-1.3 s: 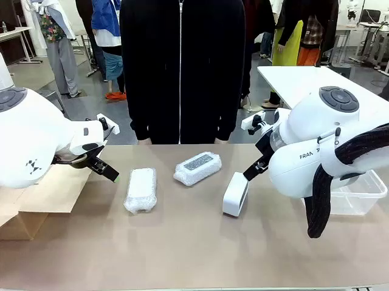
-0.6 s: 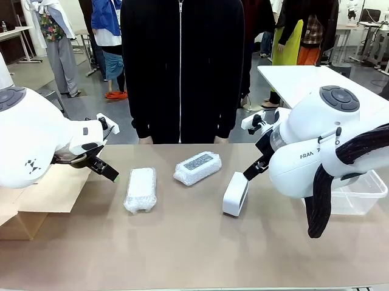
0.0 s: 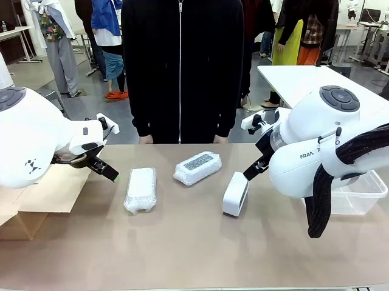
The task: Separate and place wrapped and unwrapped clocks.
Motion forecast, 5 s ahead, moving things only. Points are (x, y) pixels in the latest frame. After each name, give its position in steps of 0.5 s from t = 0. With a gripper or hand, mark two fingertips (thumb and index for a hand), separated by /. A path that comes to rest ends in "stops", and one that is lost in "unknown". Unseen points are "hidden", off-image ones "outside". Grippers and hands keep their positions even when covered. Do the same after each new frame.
hand on the left: (152, 147)/(147, 150) (152, 147)/(147, 149) (152, 147)/(147, 149) (153, 146)/(148, 149) (153, 146)/(148, 149) (153, 146)/(149, 149) (154, 146)/(149, 149) (153, 146)/(148, 149) (154, 146)/(149, 148) (158, 144)/(153, 147) (161, 144)/(156, 145)
hand on the right: (215, 147)/(219, 149) (215, 147)/(220, 149) (215, 146)/(220, 149) (215, 146)/(220, 149) (215, 146)/(220, 149) (216, 146)/(220, 149) (216, 146)/(221, 149) (218, 117)/(223, 121) (213, 87)/(219, 97) (204, 108)/(209, 125) (208, 110)/(213, 127)
robot's left gripper: (117, 180)/(97, 167) (117, 179)/(97, 167) (88, 163)/(71, 152) (58, 140)/(45, 128) (55, 136)/(44, 123) (57, 134)/(48, 122) stops
robot's right gripper: (267, 164)/(247, 178) (267, 164)/(247, 178) (282, 145)/(267, 161) (297, 121)/(289, 140) (297, 119)/(291, 136) (299, 116)/(294, 133) stops

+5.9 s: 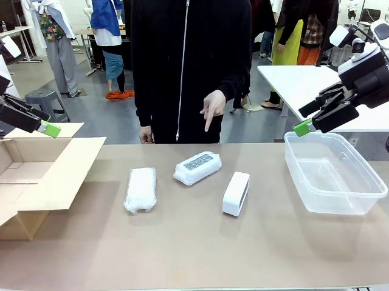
robot's left gripper: (59, 134)/(49, 121) (65, 135)/(56, 122) (144, 152)/(132, 138) (186, 165)/(175, 150) (189, 164)/(178, 148) (205, 155)/(193, 142) (214, 160)/(200, 147) (208, 164)/(195, 152) (205, 168)/(192, 156) (204, 172)/(191, 160) (205, 176)/(192, 163)

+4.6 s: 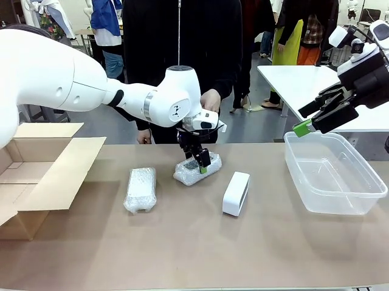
bubble-wrapped clock with dark display: (198, 168) (198, 168) (197, 167) (190, 149) (181, 124) (177, 119) (178, 117) (178, 117) (167, 114) (125, 114) (51, 128)
hand on the right: (197, 112)/(204, 130) (198, 112)/(205, 130) (199, 109)/(206, 128) (207, 67)/(211, 80) (217, 99)/(220, 105) (219, 141)/(222, 143) stops
robot's left gripper: (205, 173)/(191, 160) (205, 176)/(192, 163) (205, 175)/(193, 164) (198, 159)/(184, 149) (190, 124)/(171, 116) (188, 125)/(169, 117) (189, 123)/(170, 114) (189, 123)/(170, 114) (189, 123)/(170, 114) (135, 107)/(112, 104) (69, 126)/(39, 128)

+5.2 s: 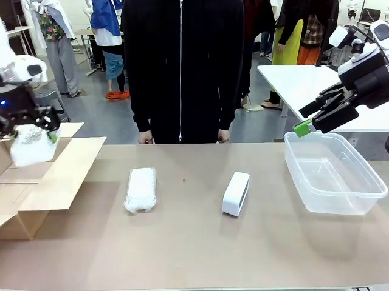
bubble-wrapped clock with dark display: (35, 144) (12, 158) (25, 170) (26, 176) (28, 182) stops
robot's left gripper: (54, 142)/(22, 145) (31, 154)/outside (40, 165)/(10, 172) (41, 164)/(12, 172) (45, 160)/(13, 169) (43, 154)/(10, 163) (32, 116)/outside (29, 96)/outside (31, 98)/outside (30, 97)/outside (33, 97)/outside

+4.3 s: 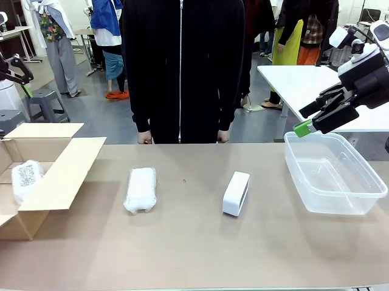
hand on the right: (218, 142)/(222, 144) (218, 142)/(222, 144) (218, 142)/(221, 144) (218, 142)/(221, 144) (218, 142)/(221, 144) (217, 140)/(221, 143) (190, 126)/(190, 136) (164, 123)/(165, 140) (168, 124)/(170, 142) (164, 124)/(165, 142) (158, 123)/(159, 142)
robot's left gripper: (30, 97)/outside (30, 97)/outside (86, 93)/(54, 104) (62, 112)/(53, 115) (55, 120)/(46, 109) (65, 131)/(52, 116) stops

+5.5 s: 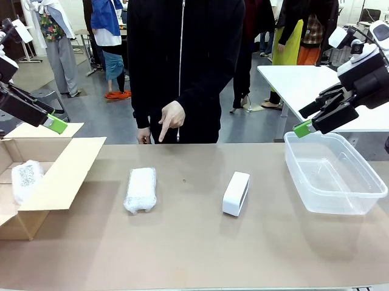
robot's left gripper: (65, 129)/(53, 115) (105, 145)/(82, 134) (121, 163)/(85, 160) (122, 163)/(86, 161) (140, 174)/(107, 175) (150, 180)/(119, 183) (152, 183)/(123, 187) (155, 184)/(126, 188) (156, 186)/(128, 190) (156, 188)/(130, 192) (156, 188)/(132, 192)

